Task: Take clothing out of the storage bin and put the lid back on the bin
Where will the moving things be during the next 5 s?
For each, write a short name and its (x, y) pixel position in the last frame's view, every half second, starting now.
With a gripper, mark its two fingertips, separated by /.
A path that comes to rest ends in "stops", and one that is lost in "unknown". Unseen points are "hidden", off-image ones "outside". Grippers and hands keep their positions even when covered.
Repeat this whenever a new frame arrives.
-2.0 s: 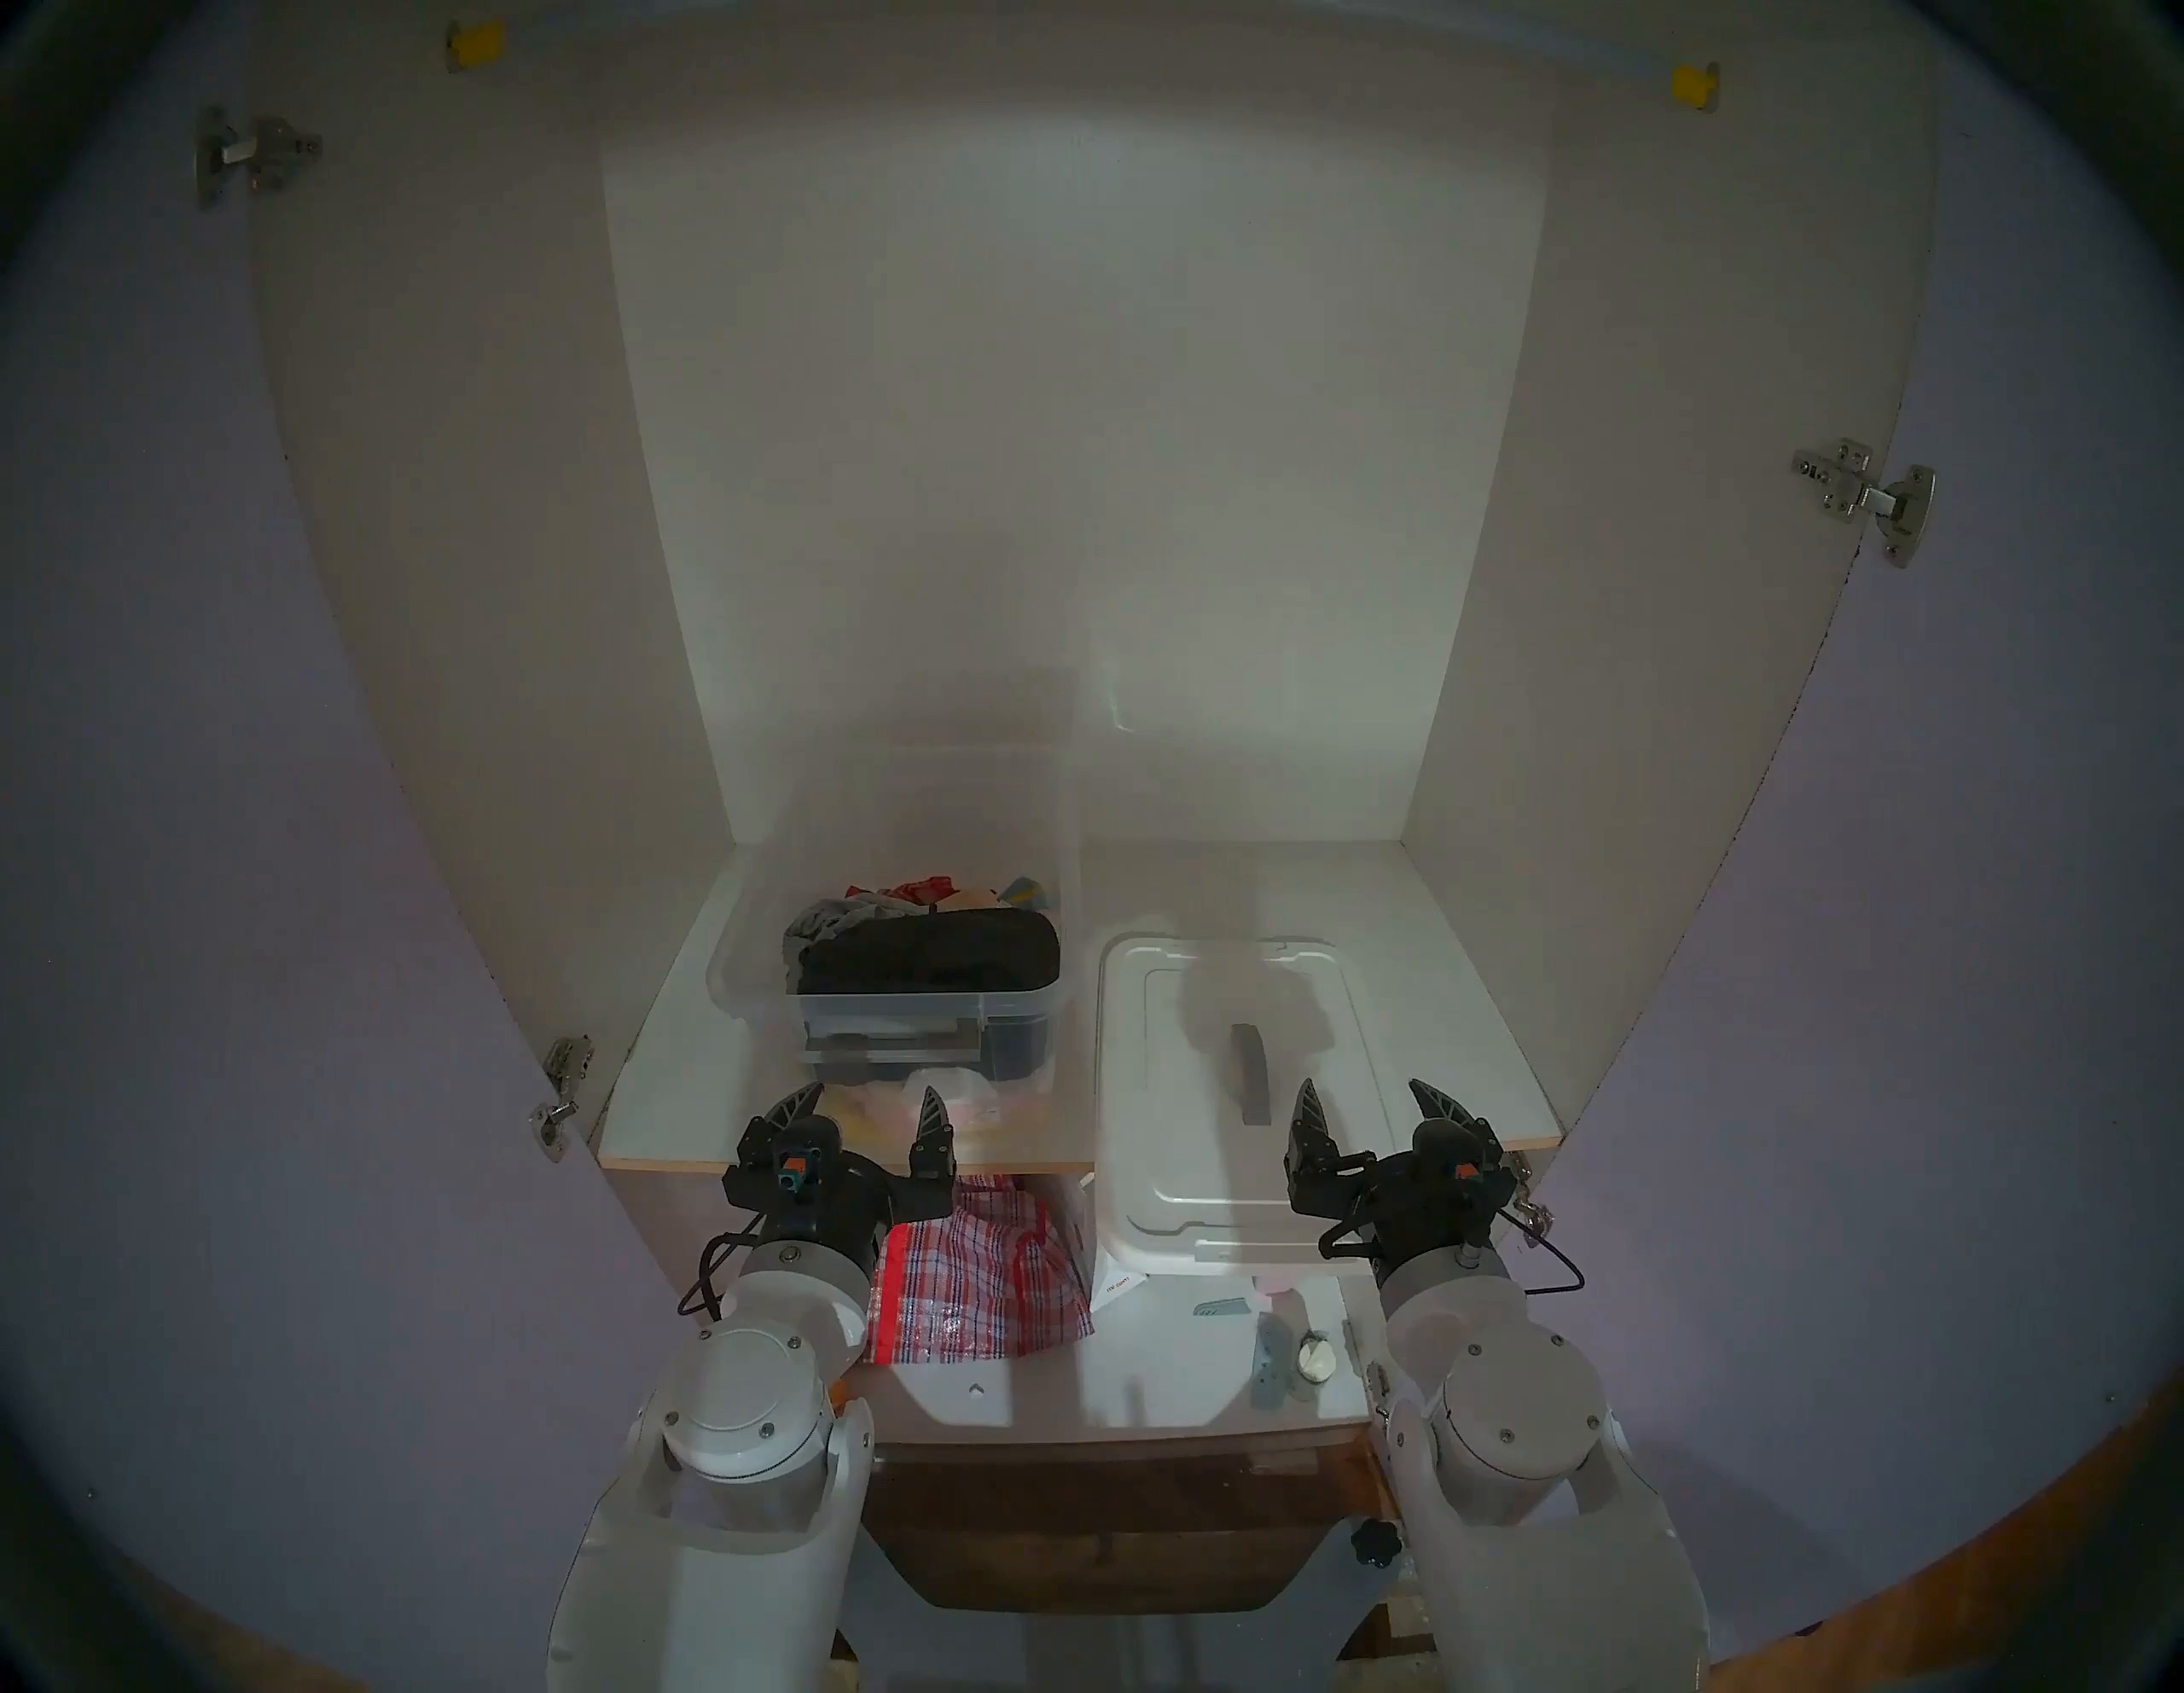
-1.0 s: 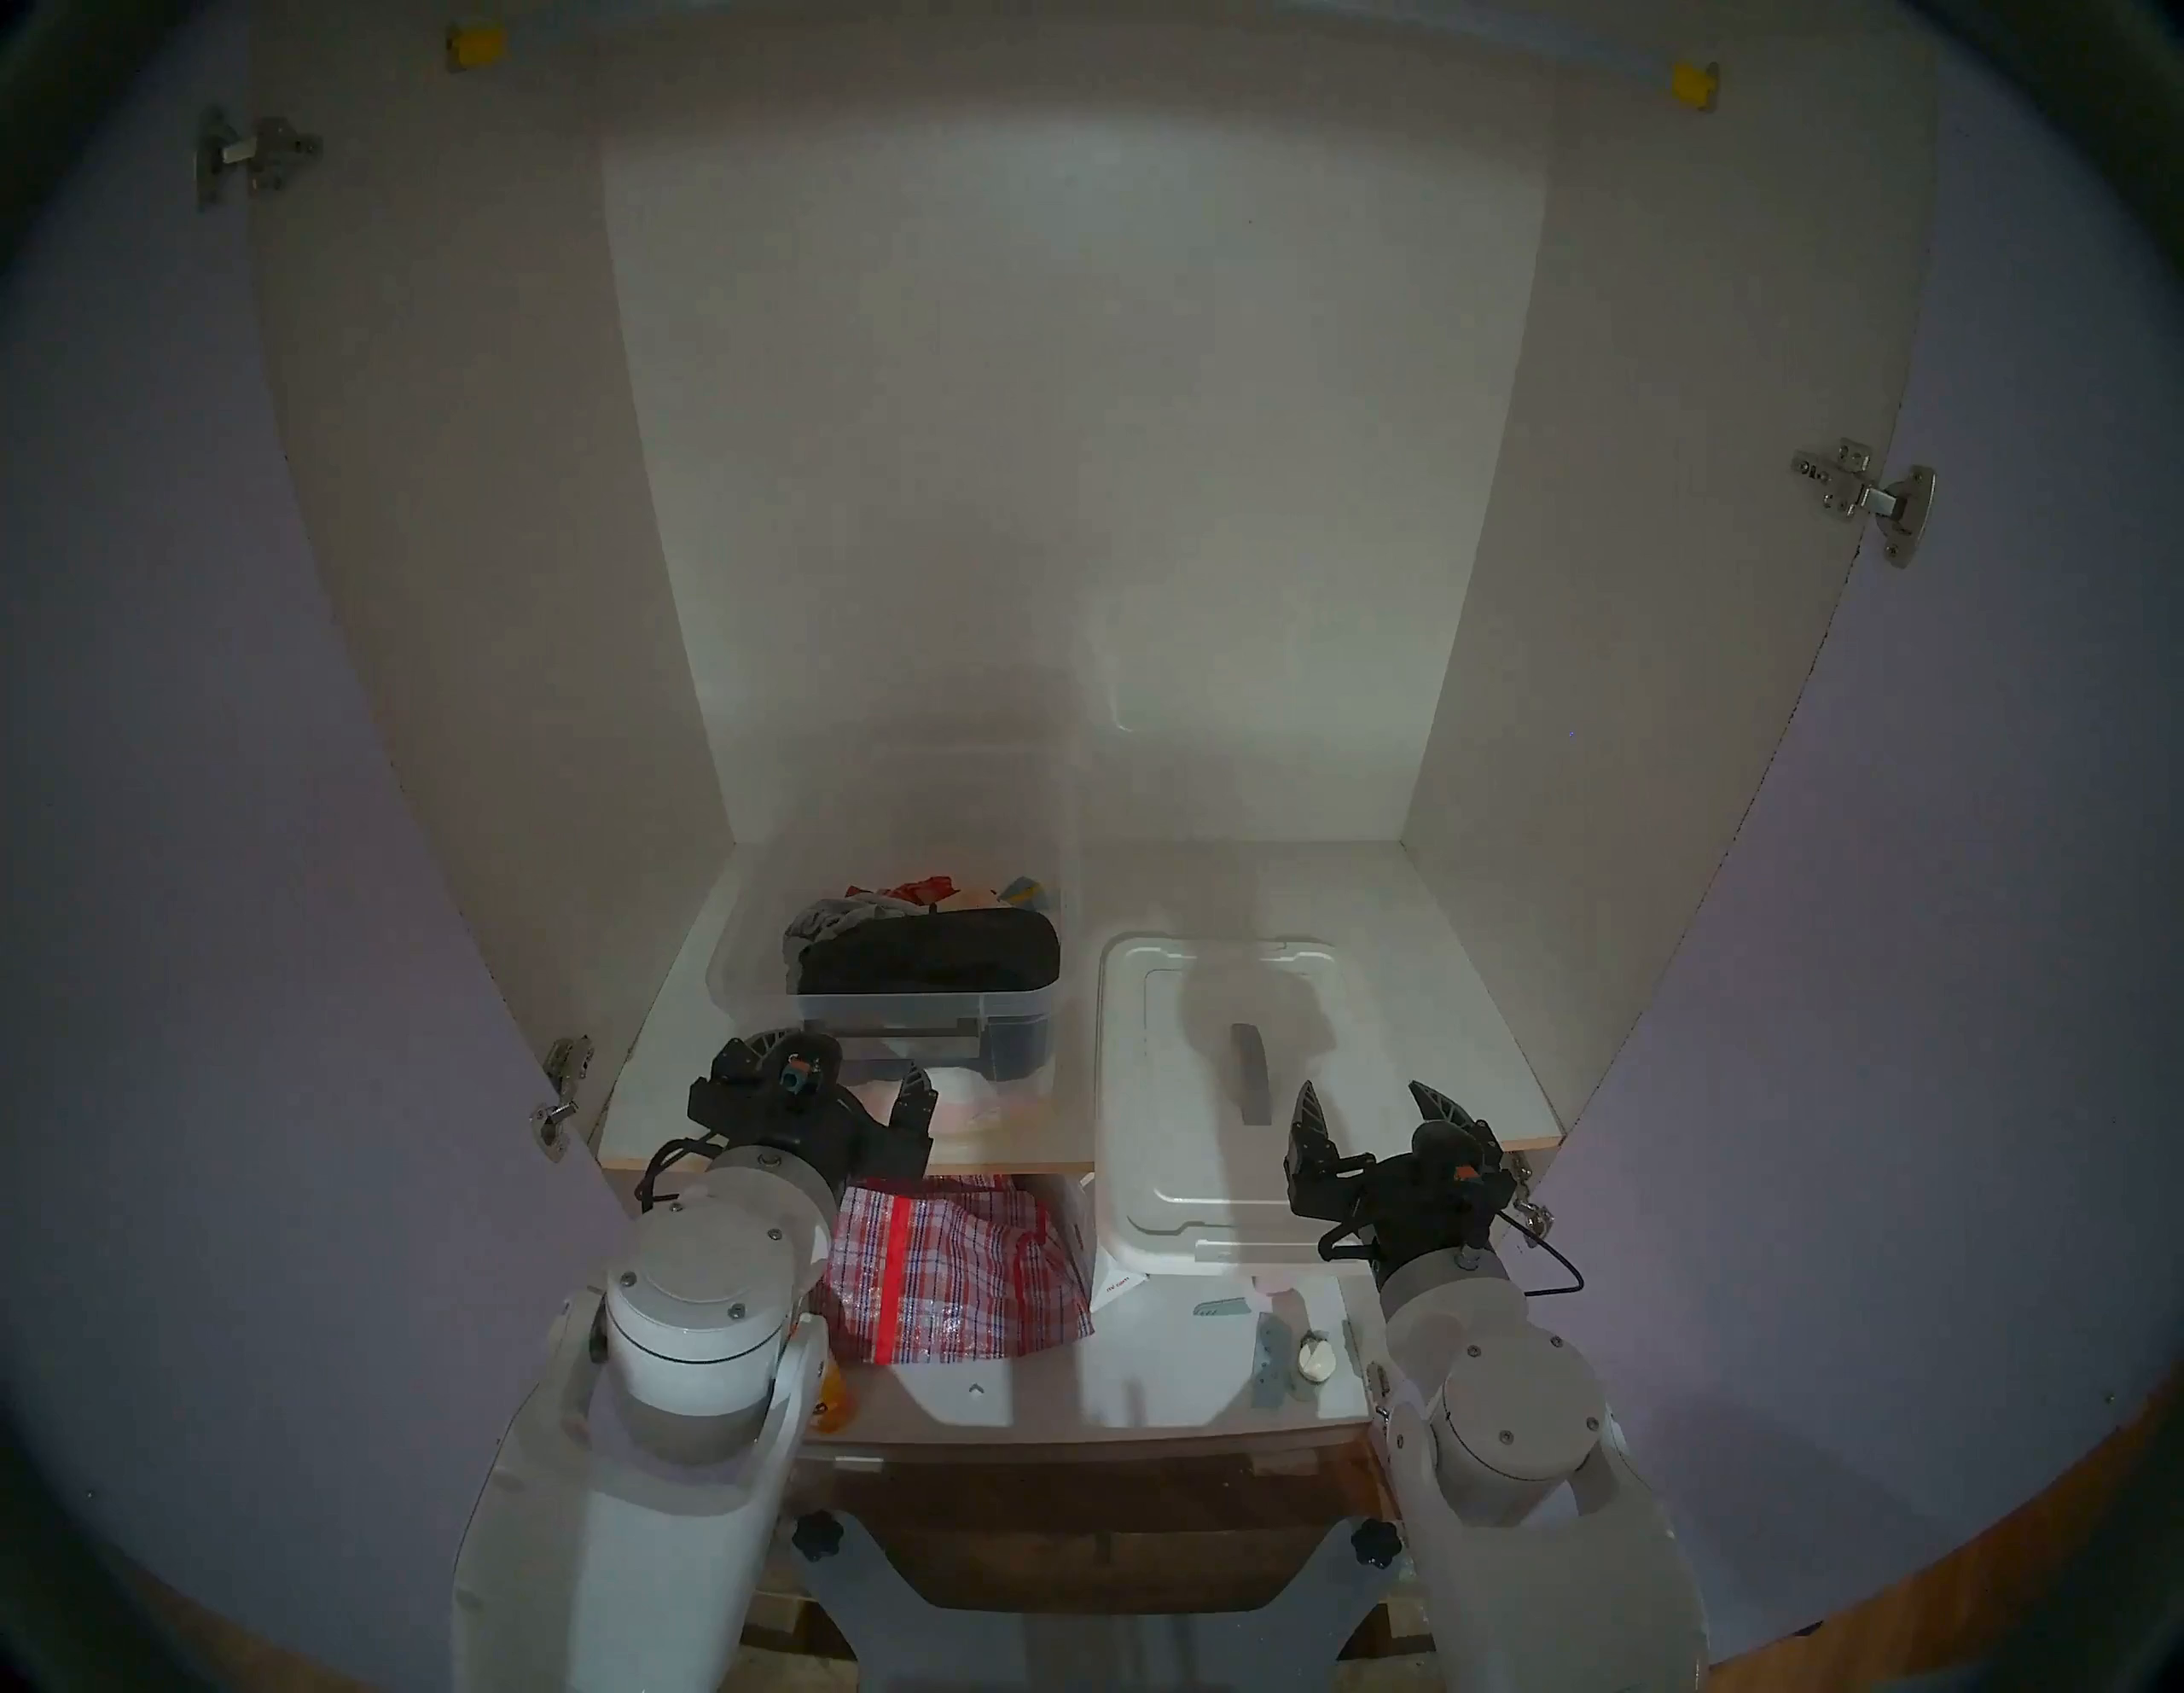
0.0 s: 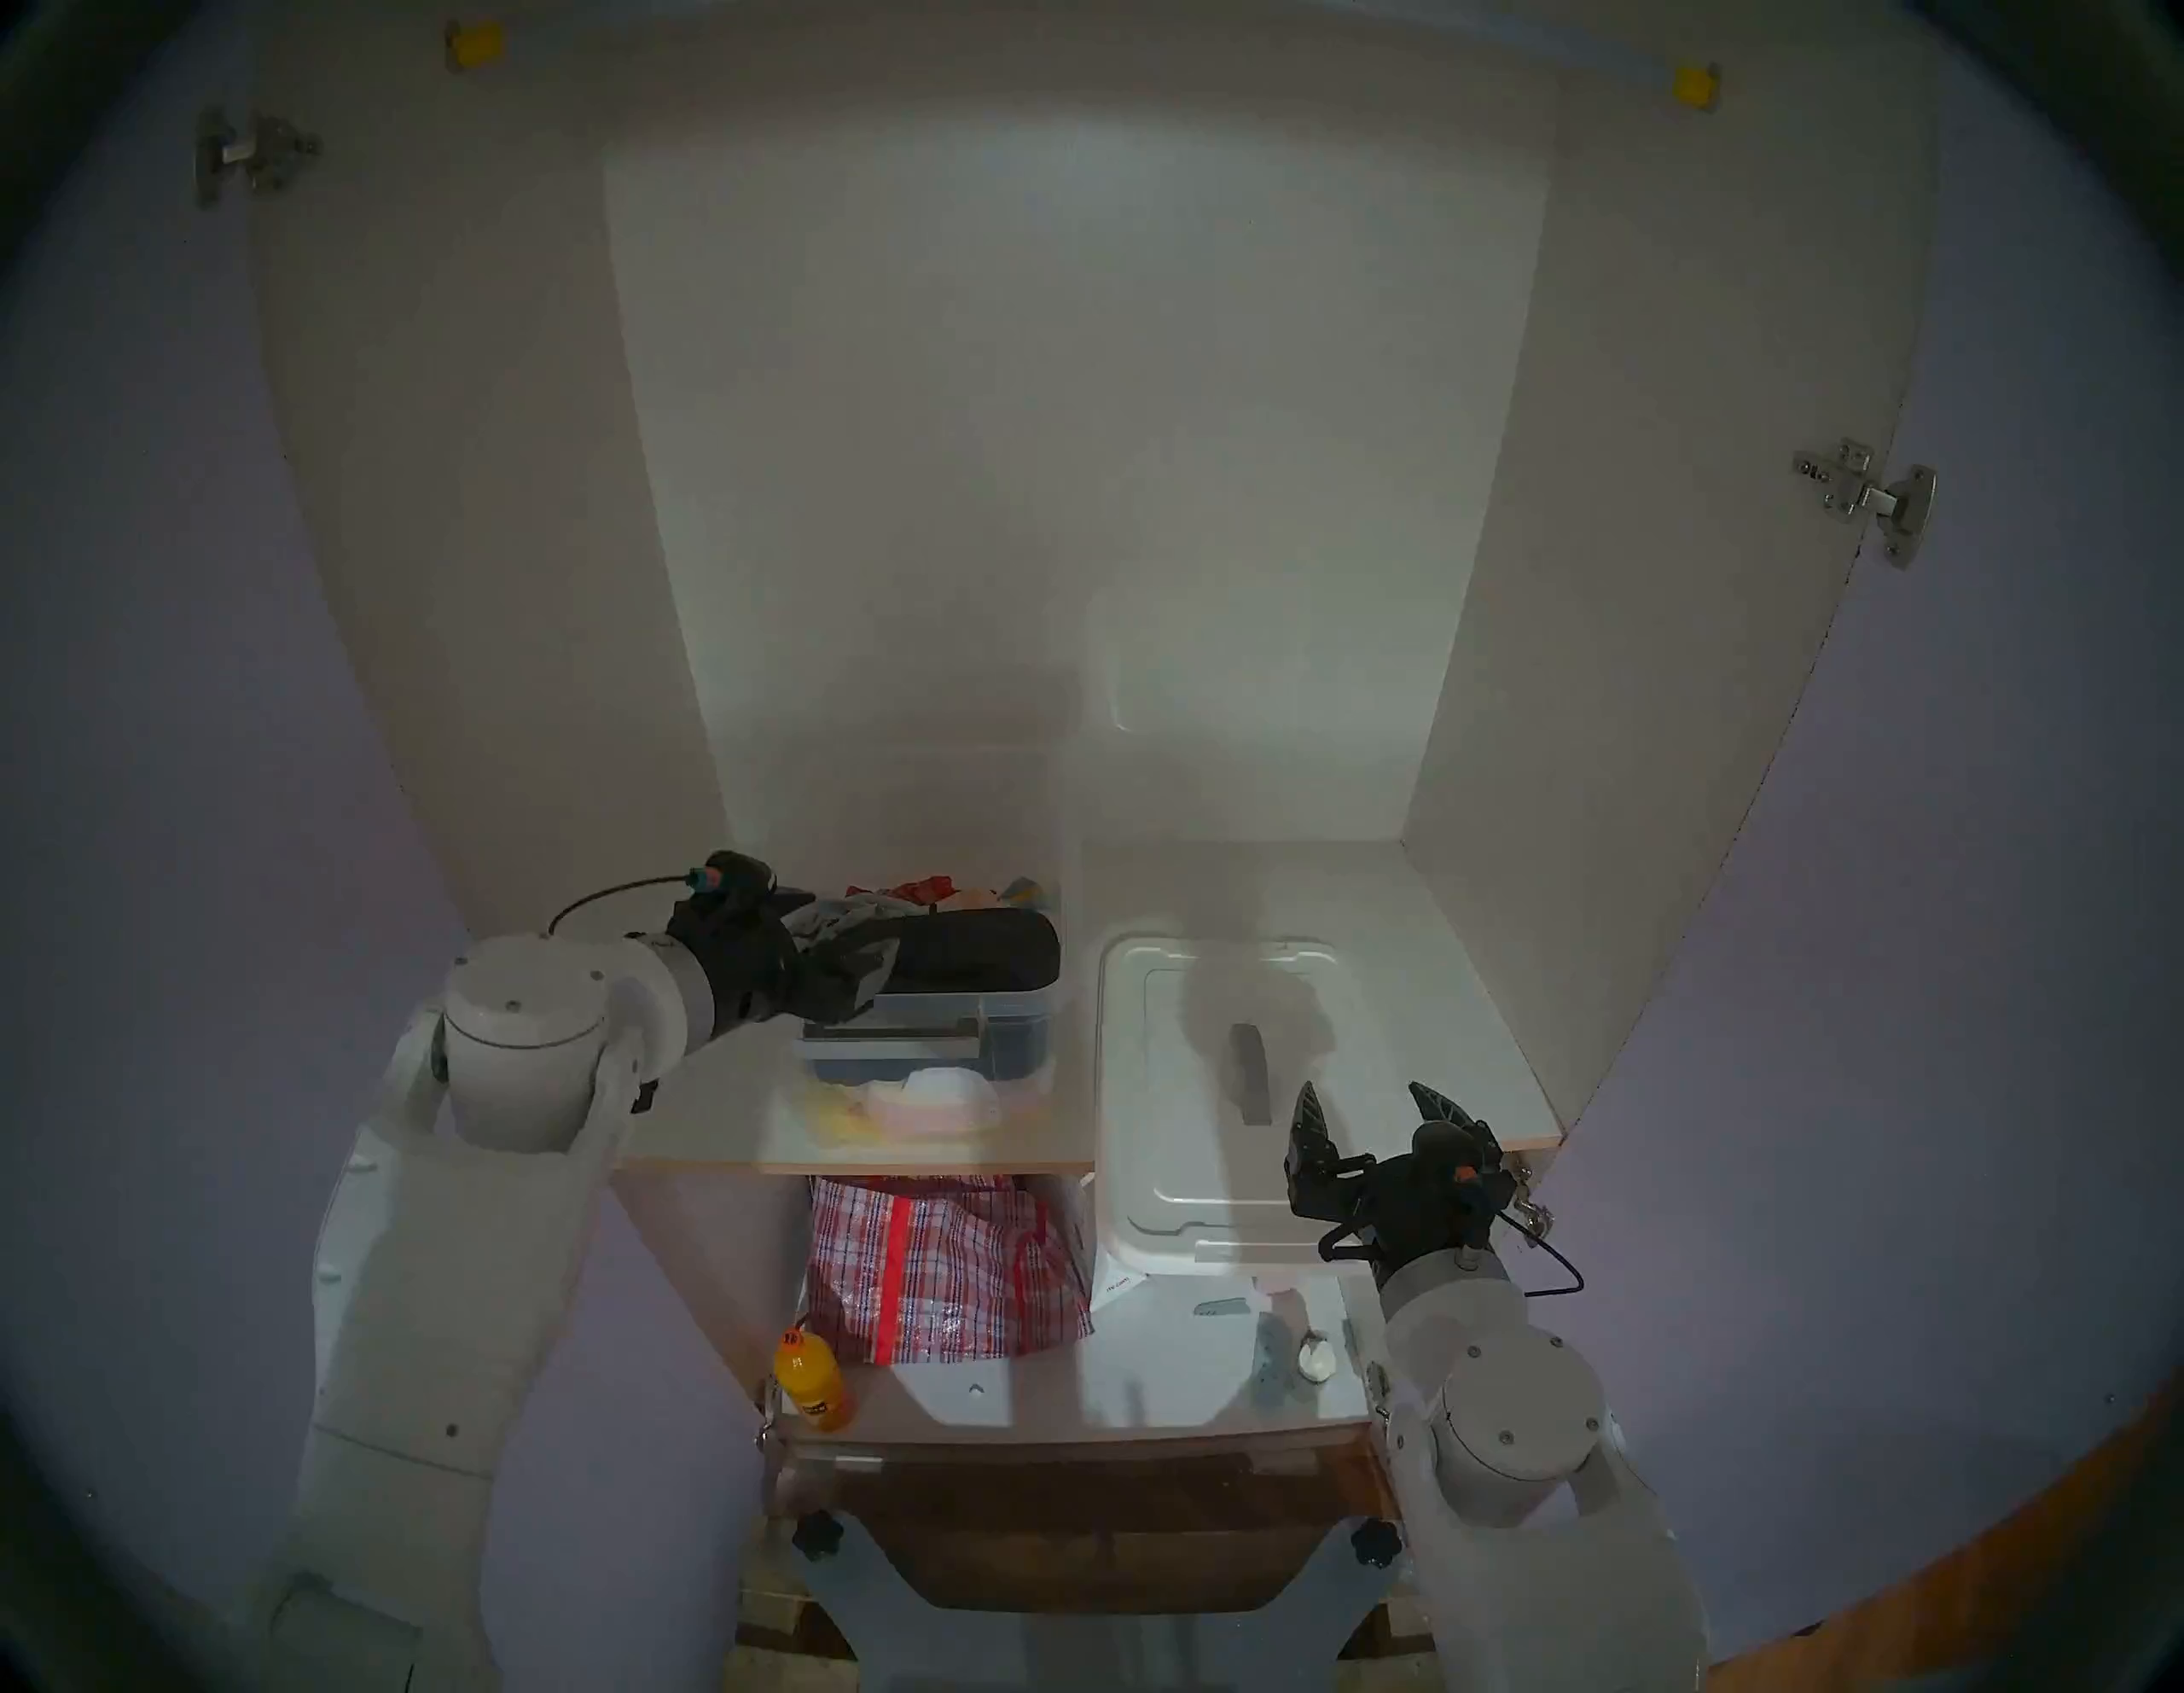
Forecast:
black garment: (928, 956) (928, 956) (928, 956) (928, 956) (928, 956) (928, 956) (932, 959) (938, 935) (942, 898) (870, 836) (870, 823)
robot's left gripper: (797, 923)/(879, 965) (802, 880)/(881, 911) (824, 882)/(899, 909) (872, 907)/(938, 931) (862, 951)/(923, 972) (897, 965)/(952, 986) (900, 998)/(903, 1000) (922, 902)/(926, 904) (933, 818)/(936, 821) (840, 686)/(844, 690) (859, 661)/(863, 664)
robot's right gripper: (1406, 1105)/(1305, 1105) (1406, 1106)/(1305, 1106) (1406, 1106)/(1305, 1106) (1406, 1106)/(1305, 1106) (1406, 1106)/(1305, 1106) (1406, 1106)/(1305, 1106) (1406, 1106)/(1305, 1106) (1406, 1107)/(1305, 1107) (1406, 1108)/(1305, 1108) (1406, 1108)/(1305, 1108) (1312, 1067)/(1206, 1070)

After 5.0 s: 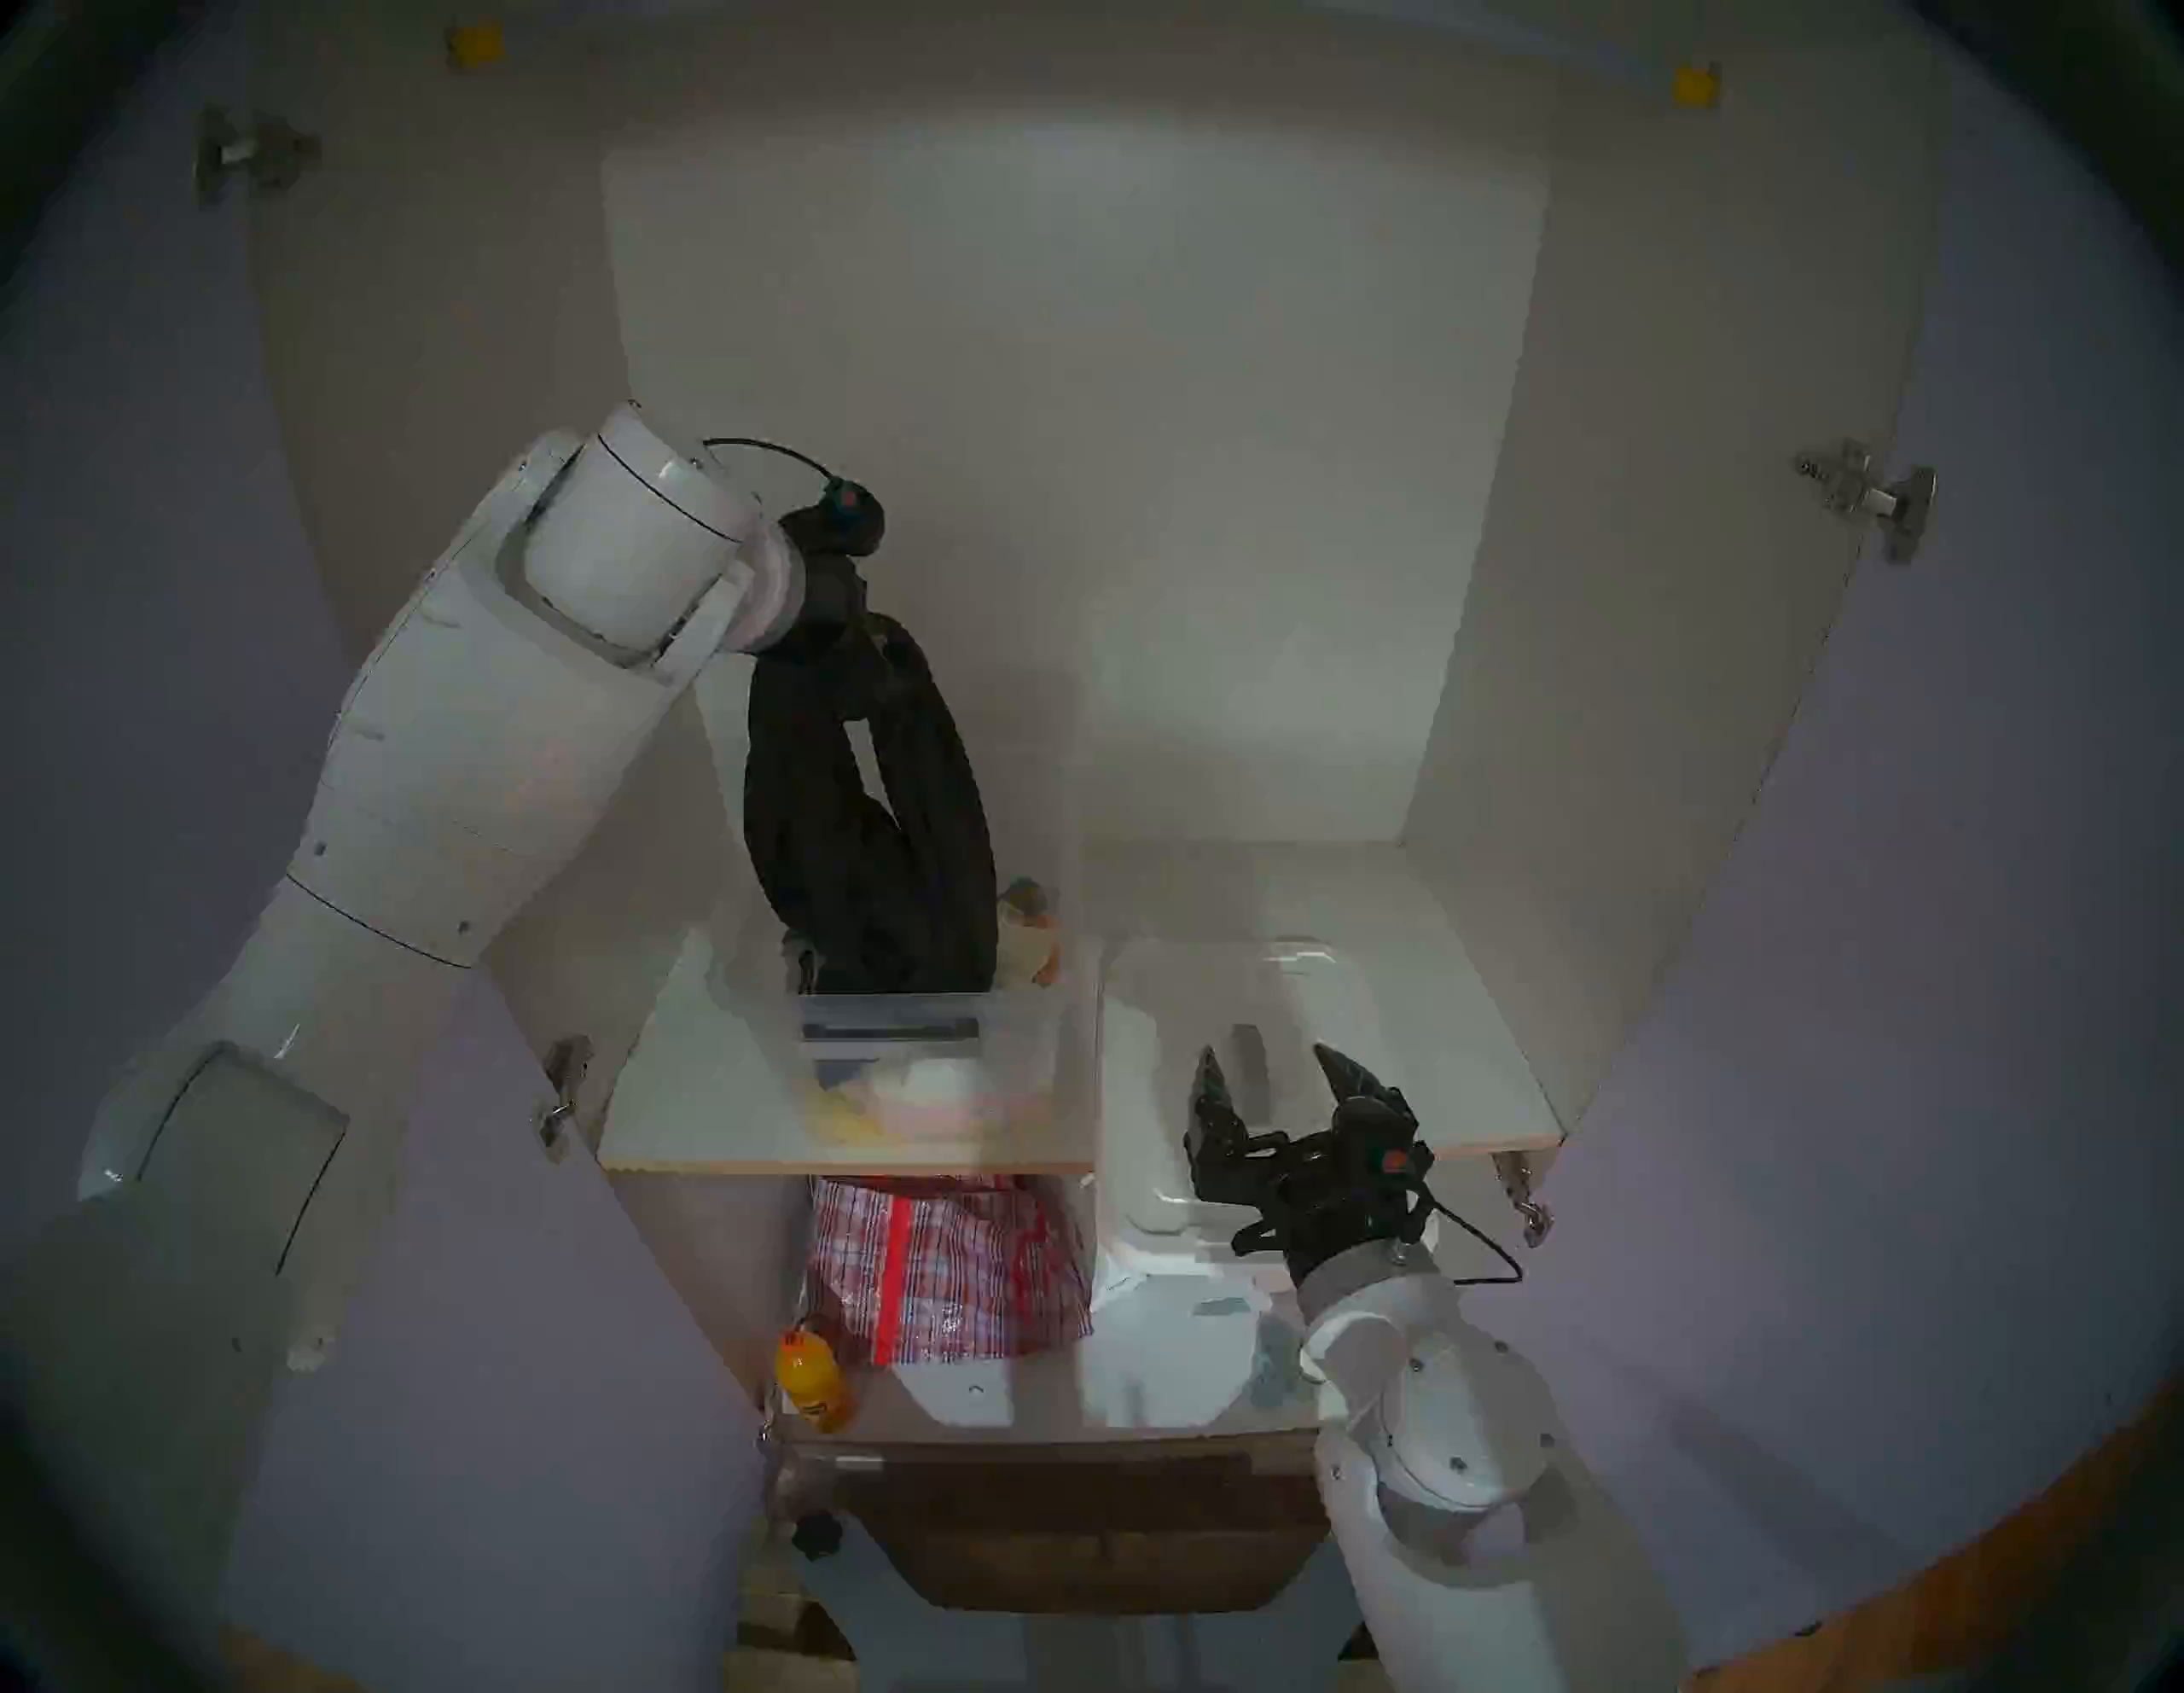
robot's left gripper: (859, 661)/(863, 664) (892, 668)/(895, 672) (897, 666)/(902, 670) (881, 692)/(885, 696) (885, 712)/(889, 715) (896, 706)/(900, 709) (924, 689)/(929, 693) (909, 692)/(913, 696) (916, 701)/(921, 705) (914, 697)/(919, 700) (912, 716)/(916, 719)
robot's right gripper: (1312, 1067)/(1206, 1070) (1257, 989)/(1145, 996) (1183, 942)/(1065, 937) (1097, 989)/(979, 989) (976, 952)/(864, 983) (958, 941)/(851, 970) (944, 858)/(836, 881) (1026, 869)/(922, 891) (945, 835)/(847, 852) (903, 835)/(804, 848) (929, 836)/(925, 836)

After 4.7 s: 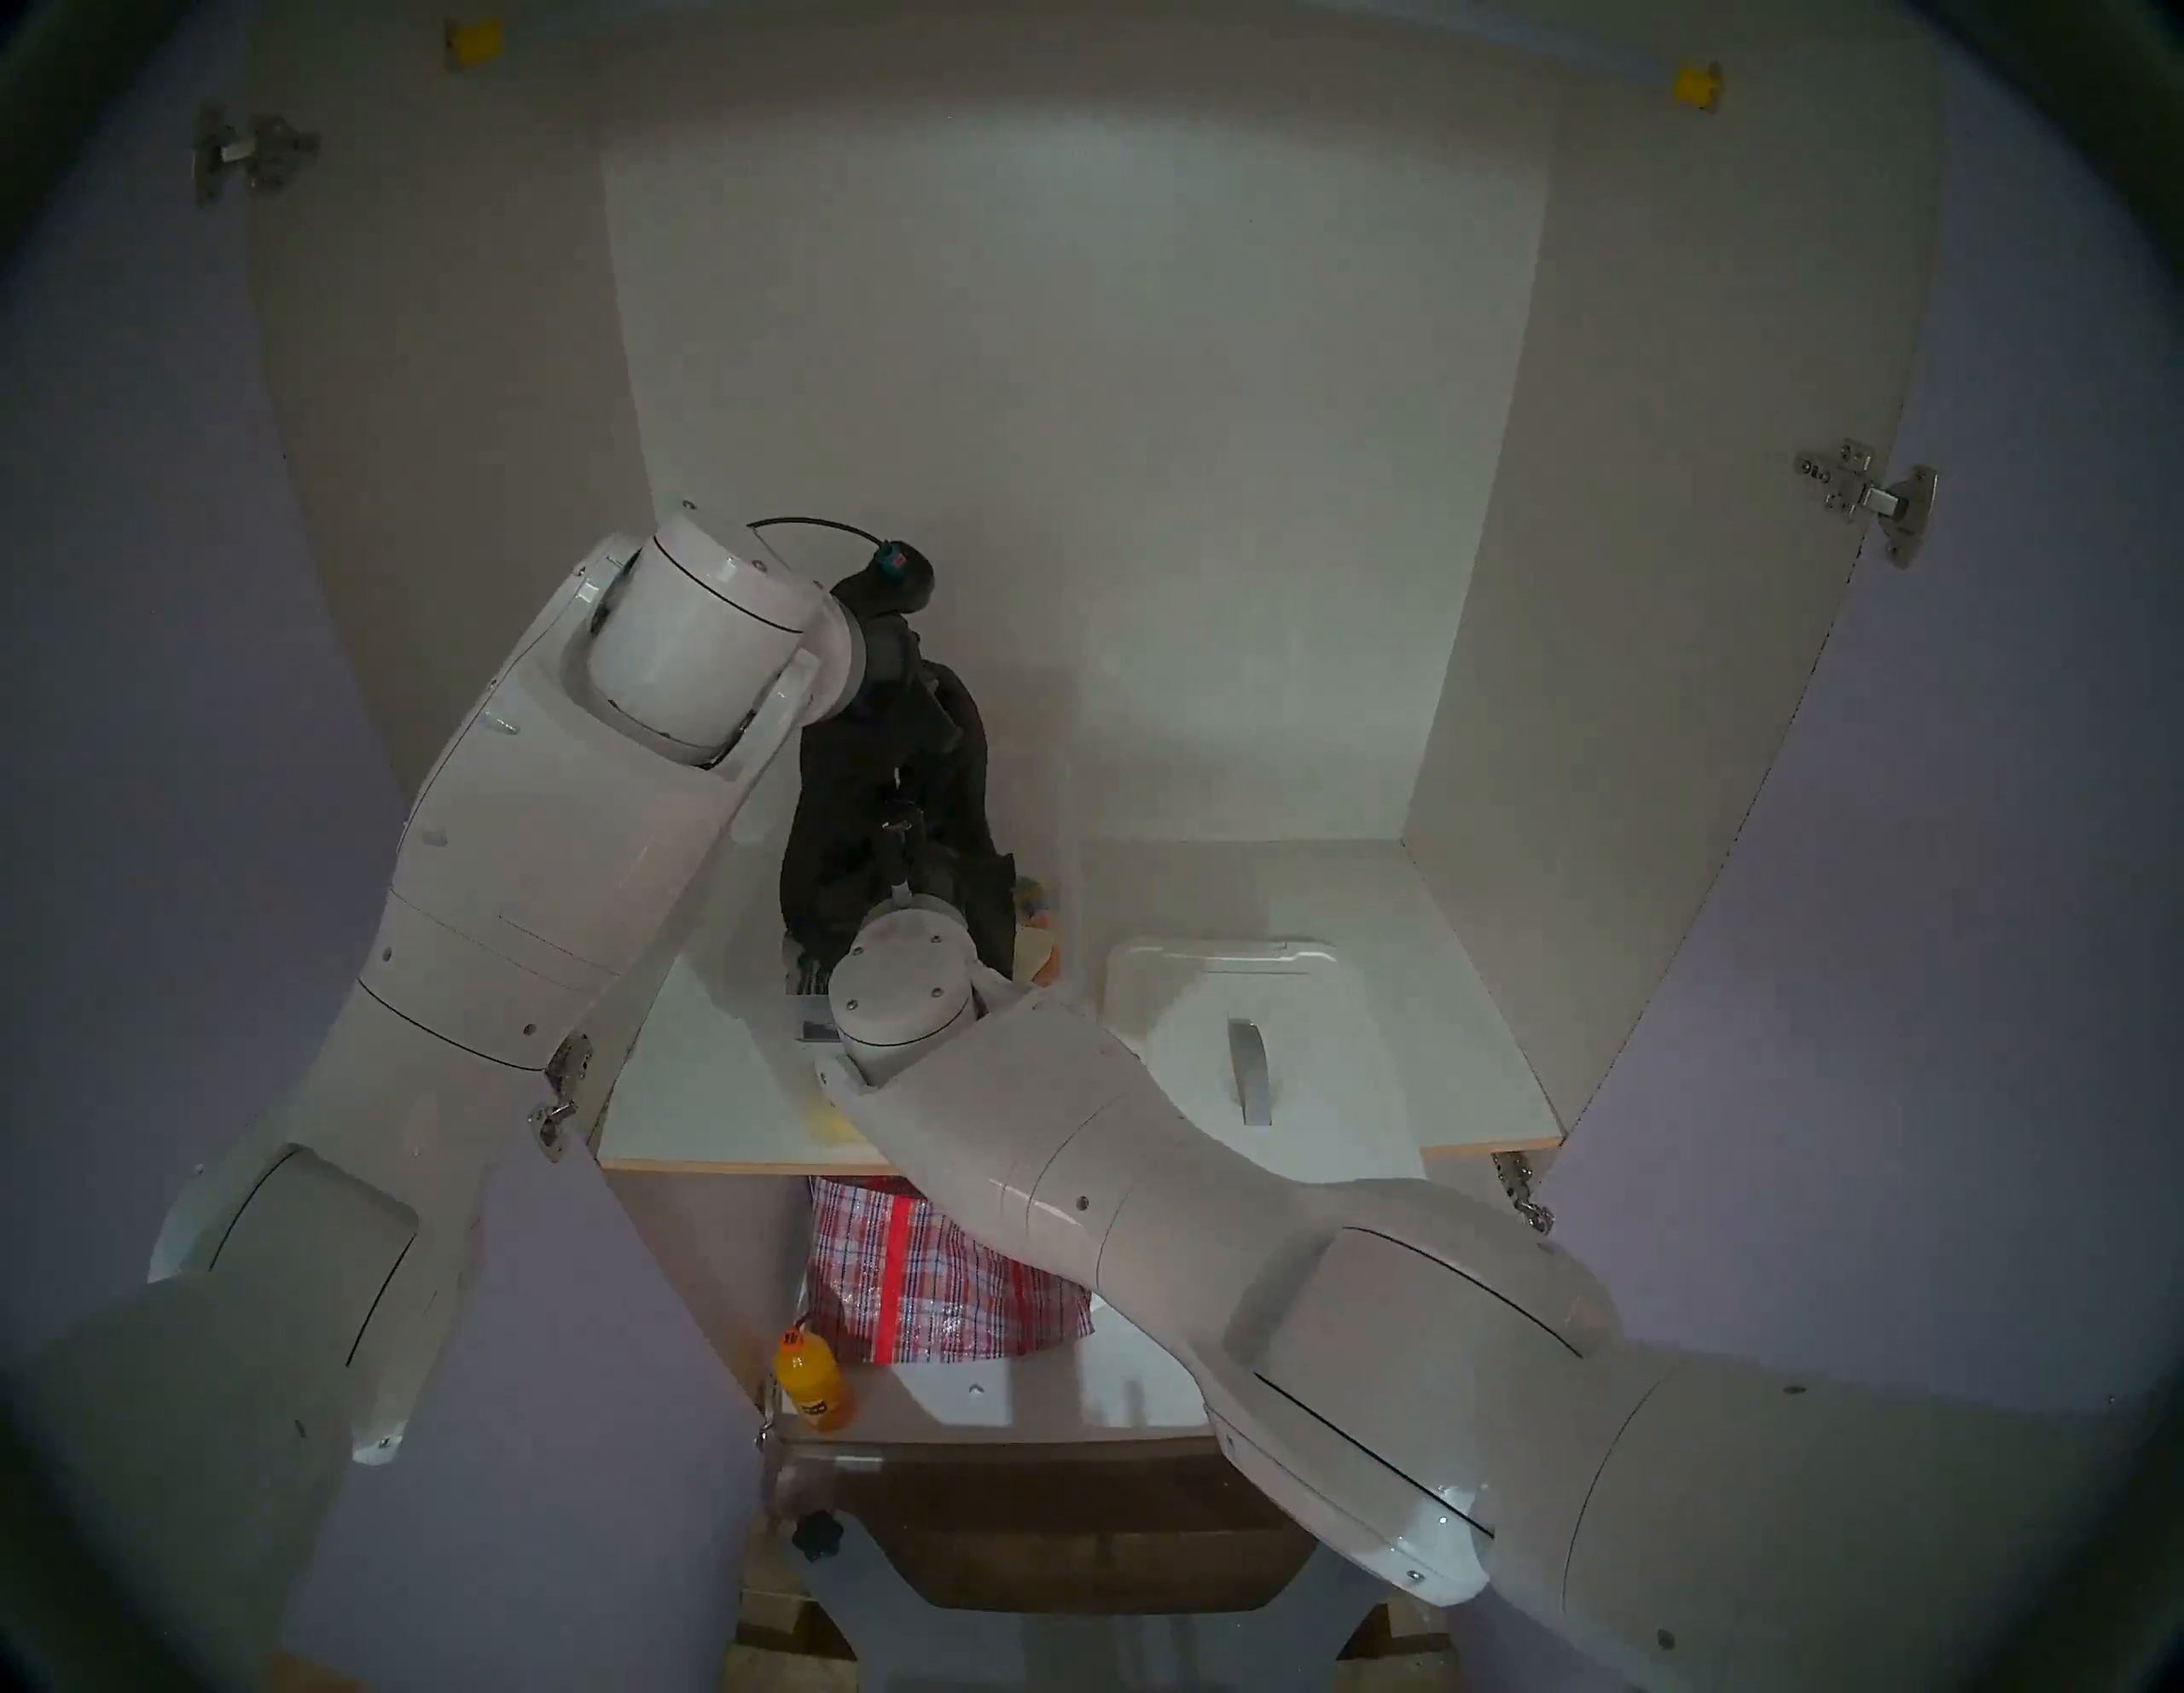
black garment: (897, 836) (917, 800) (965, 744) (1046, 697) (1102, 632) (1222, 610) (1284, 676) (1309, 820) (1307, 913) (1300, 932) (1300, 932)
robot's left gripper: (911, 702)/(916, 705) (900, 717)/(904, 721) (749, 628)/(827, 695) stops
robot's right gripper: (903, 836)/(886, 838) (952, 783)/(948, 782) (986, 611)/(982, 609) (1067, 502)/(1063, 500) (1152, 427)/(1149, 425) (1264, 332)/(1261, 329) (1355, 434)/(1352, 432) (1375, 689)/(1373, 686) (1379, 720)/(1313, 665) (1241, 710)/(1158, 696) (1187, 730)/(1108, 731)

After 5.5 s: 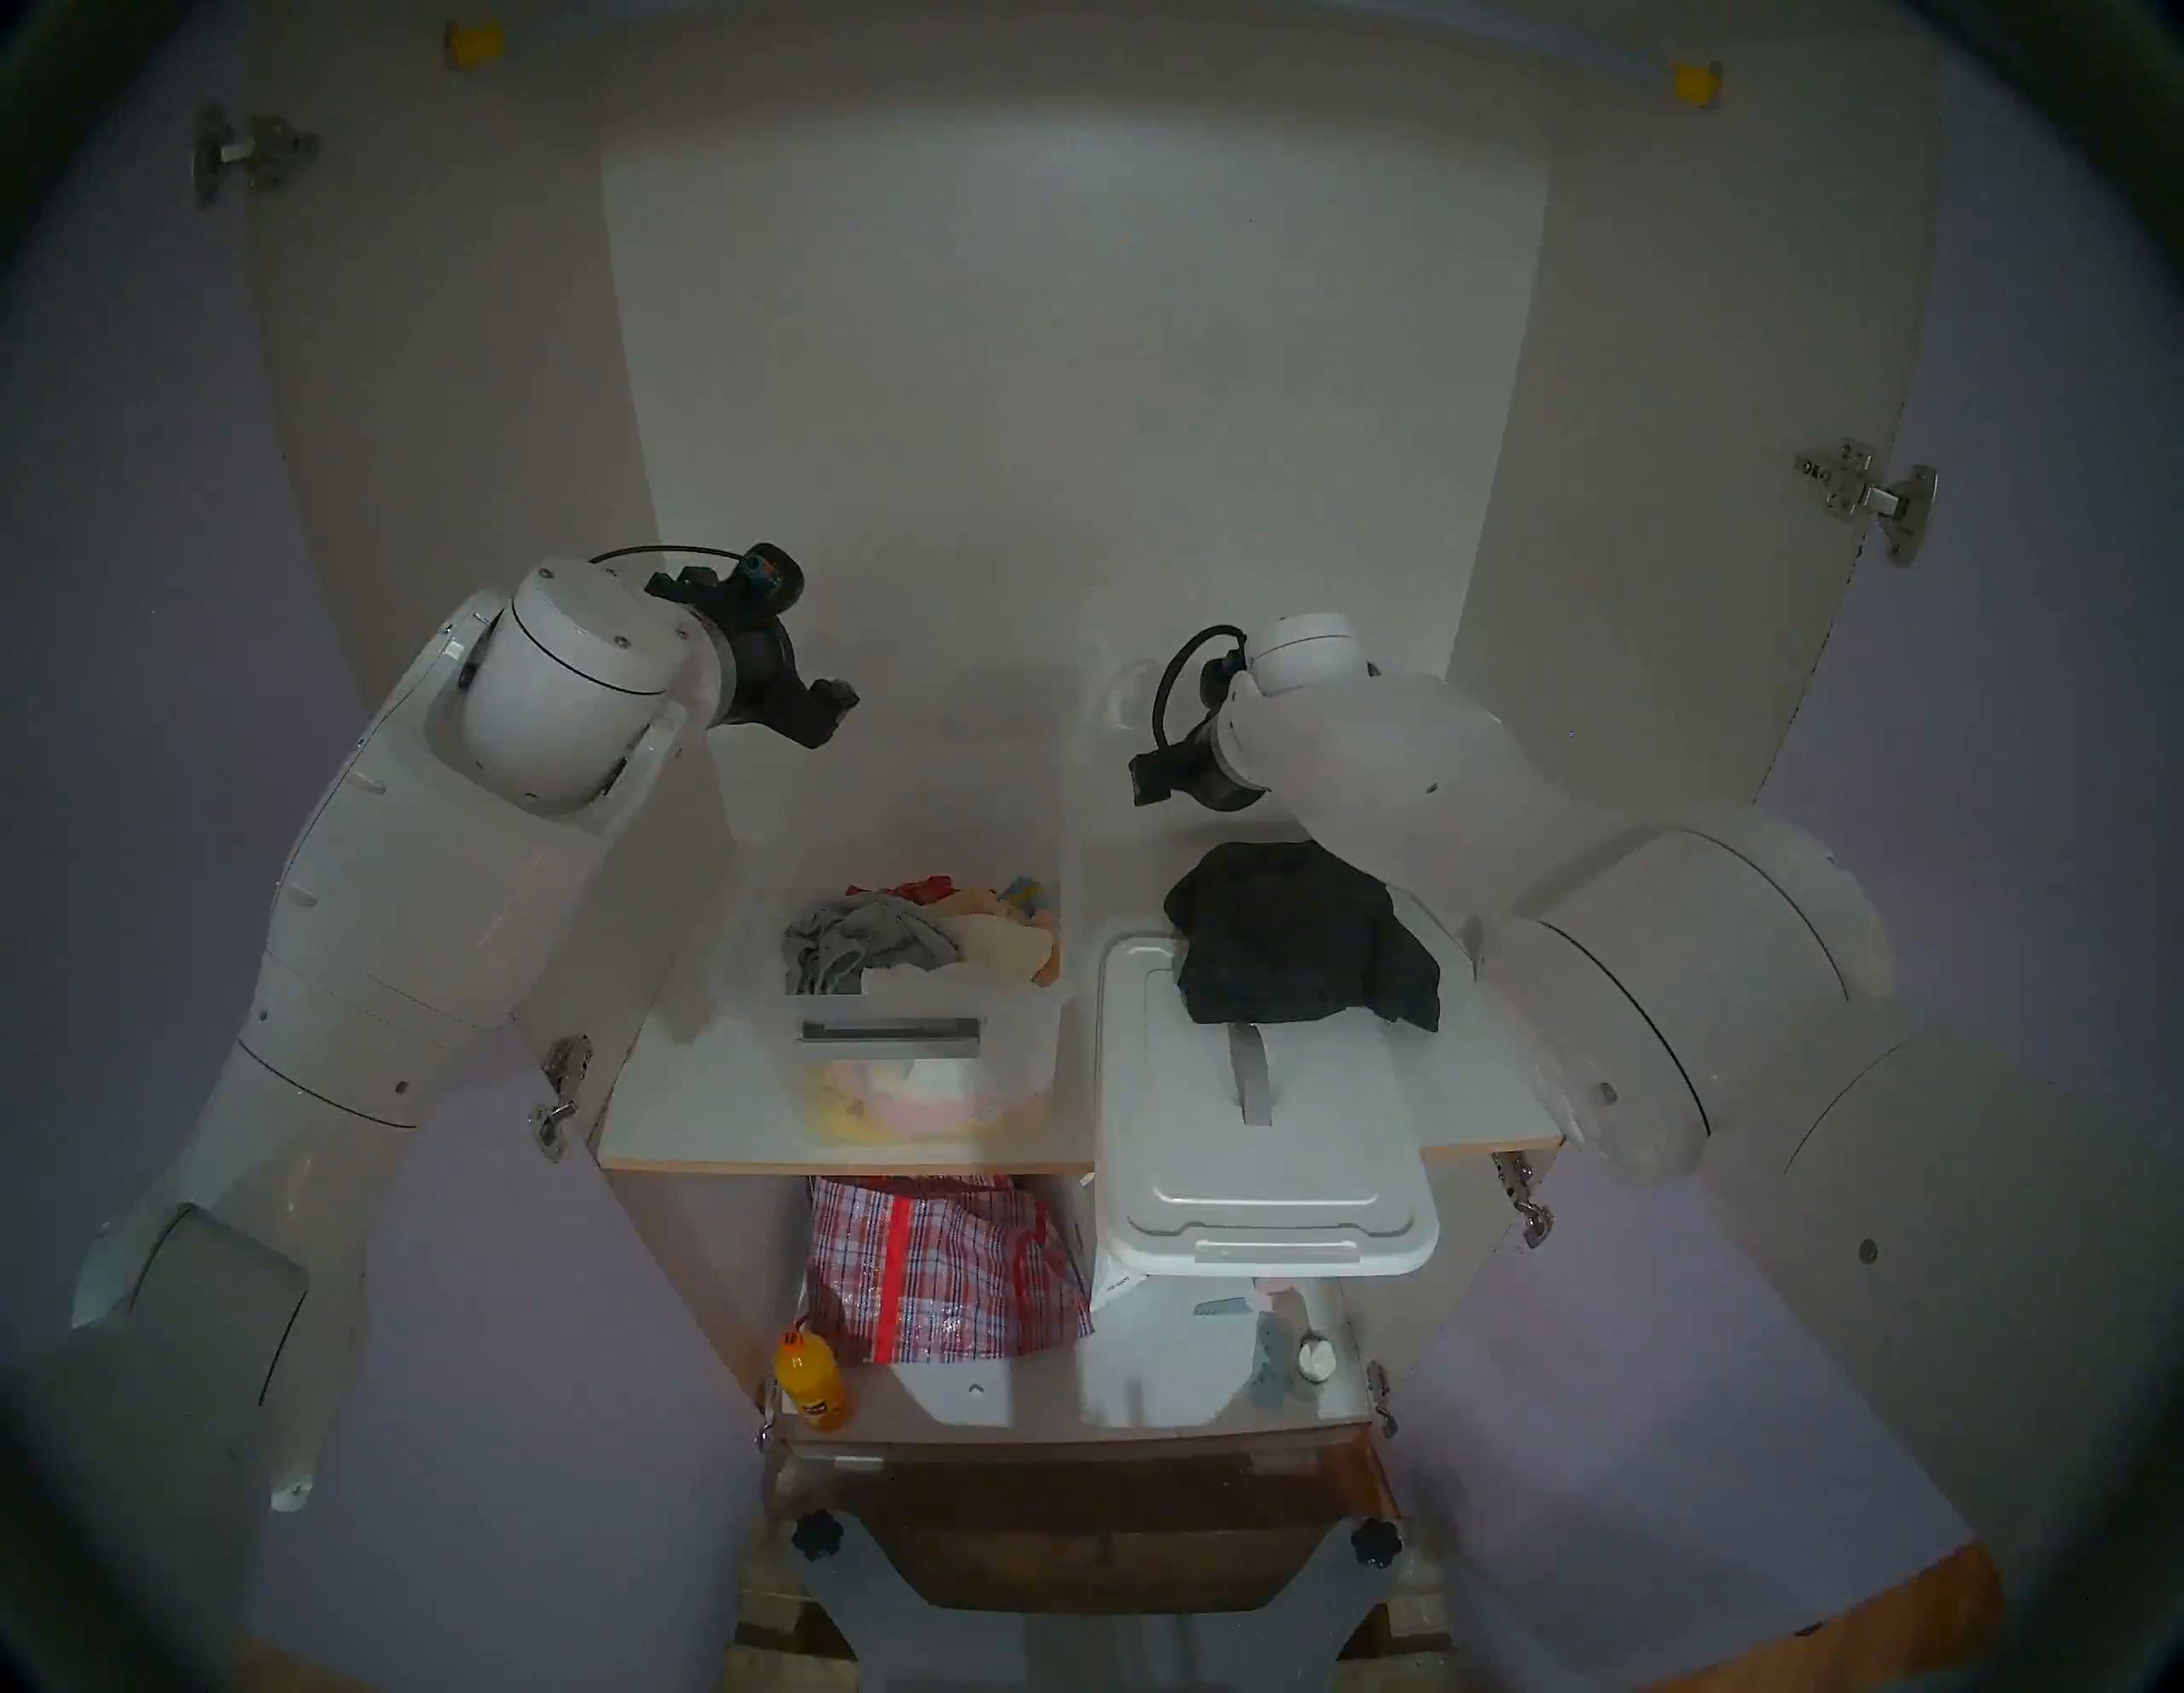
translucent bin lid with grey handle: (1256, 1096) (1256, 1096) (1256, 1096) (1256, 1096) (1256, 1096) (1256, 1096) (1256, 1096) (1256, 1096) (1256, 1096) (1251, 1068) (1249, 1015)
robot's right gripper: (1208, 802)/(1130, 809) (1280, 875)/(1204, 891) (1260, 880)/(1177, 894) (1284, 1012)/(1203, 1023) (1264, 1020)/(1185, 1032) (1279, 1098)/(1202, 1104) (1246, 1065)/(1172, 1070) (1253, 1069)/(1189, 1076) (1249, 1068)/(1219, 1071) (1245, 1034)/(1216, 1033) (1244, 995)/(1214, 991)

